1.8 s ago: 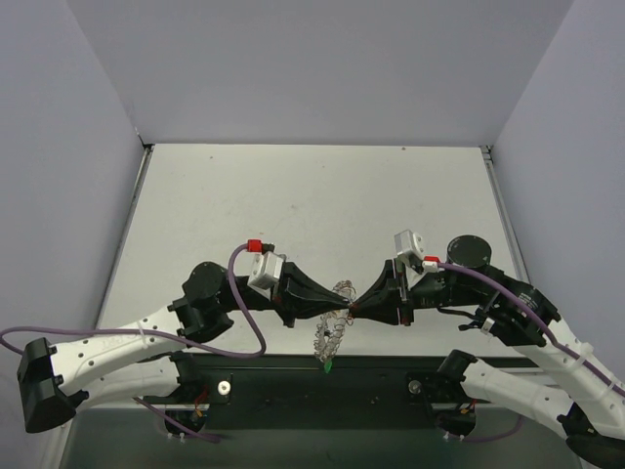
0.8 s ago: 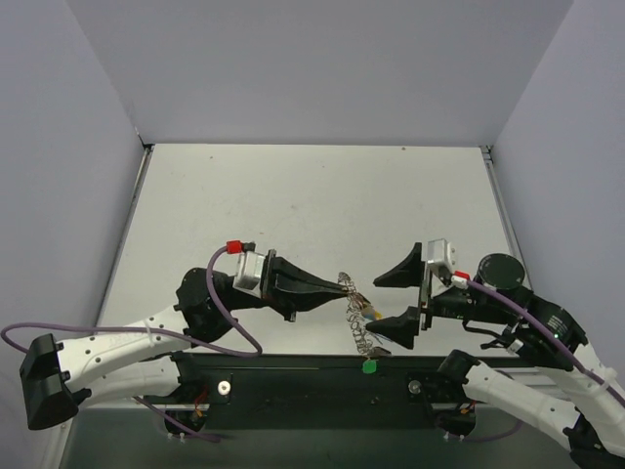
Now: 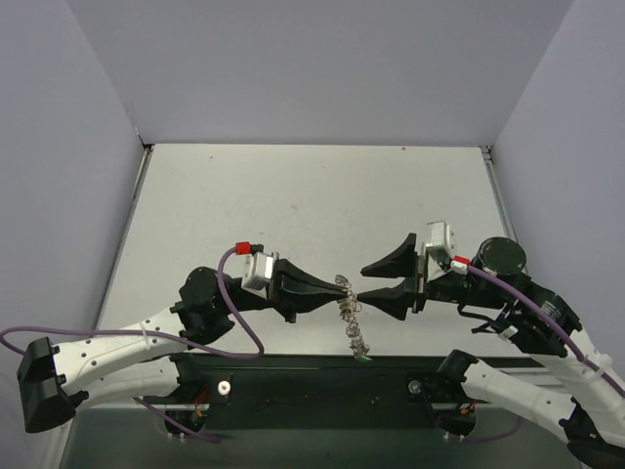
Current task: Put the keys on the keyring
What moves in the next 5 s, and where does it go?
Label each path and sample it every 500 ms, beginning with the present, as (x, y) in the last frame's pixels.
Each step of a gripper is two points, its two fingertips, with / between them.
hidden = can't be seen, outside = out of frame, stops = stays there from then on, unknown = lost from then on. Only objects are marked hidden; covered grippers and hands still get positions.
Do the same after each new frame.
robot's left gripper: (345, 292)/(345, 292) (346, 293)/(346, 293) (346, 293)/(346, 293) (346, 293)/(346, 293) (339, 281)/(340, 300) (332, 263)/(337, 294) (341, 285)/(344, 311) (342, 294)/(343, 314) (349, 302)/(349, 303) (347, 303)/(347, 303) (344, 293)/(344, 293)
robot's right gripper: (353, 290)/(356, 271) (346, 291)/(347, 281) (345, 290)/(345, 287) (343, 289)/(343, 289) (341, 291)/(341, 291) (341, 291)/(341, 291) (344, 297)/(344, 297) (345, 299)/(345, 299) (345, 299)/(345, 299) (352, 303)/(356, 274) (347, 296)/(353, 271)

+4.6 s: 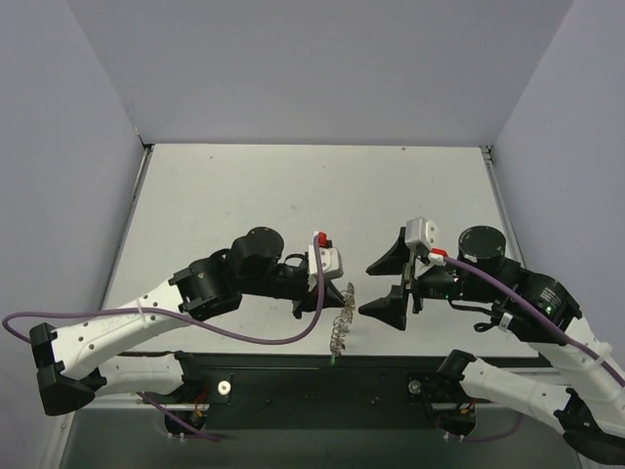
large metal keyring with tags: (343, 319) (343, 312) (341, 310) (340, 308) (337, 307) (334, 304) (334, 305) (332, 303) (339, 297) (344, 296) (337, 304)
key with red tag: (349, 312) (349, 306) (348, 304) (346, 302) (345, 301) (343, 298) (343, 298) (346, 296) (356, 290) (358, 289) (348, 297)
robot's left gripper: (345, 303)/(345, 303) (345, 291)/(345, 291) (343, 290)/(343, 290) (342, 288)/(342, 288) (341, 288)/(341, 288) (338, 285)/(338, 285) (338, 285)/(338, 285) (342, 283)/(342, 283) (351, 281)/(351, 281) (343, 278)/(343, 278) (333, 281)/(333, 281)
robot's right gripper: (354, 303)/(360, 270) (344, 293)/(349, 271) (342, 292)/(347, 273) (344, 286)/(344, 285) (344, 287)/(344, 287) (343, 286)/(343, 286) (342, 286)/(342, 286) (343, 286)/(343, 286) (347, 288)/(347, 285) (354, 307)/(363, 271) (360, 300)/(370, 265)

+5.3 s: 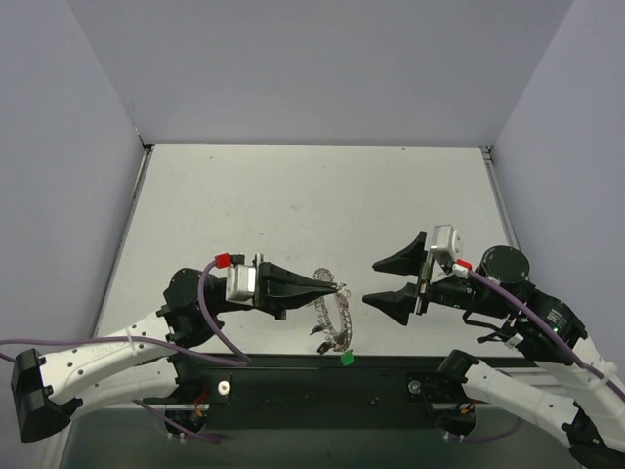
large metal keyring with tags: (332, 310) (345, 307) (343, 284) (340, 242) (337, 220) (337, 233) (334, 255) (331, 268) (329, 278) stops
key with red tag: (342, 301) (349, 300) hidden hidden hidden (330, 250) (335, 261) (331, 276) (329, 287) stops
robot's left gripper: (334, 287)/(334, 287) (337, 286)/(337, 286) (339, 263)/(339, 263) (333, 220)/(333, 220) (332, 183)/(332, 183) (323, 236)/(323, 236) (325, 265)/(325, 265) (321, 279)/(338, 292) (296, 266)/(323, 282) (271, 254)/(297, 257) (228, 255)/(255, 247)
robot's right gripper: (359, 291)/(367, 265) (354, 286)/(363, 261) (354, 284)/(370, 255) (357, 279)/(376, 251) (360, 277)/(379, 251) (360, 281)/(379, 256) (358, 286)/(377, 262) (357, 290)/(375, 266) (351, 292)/(372, 265) (349, 280)/(376, 257) (398, 246)/(428, 254)

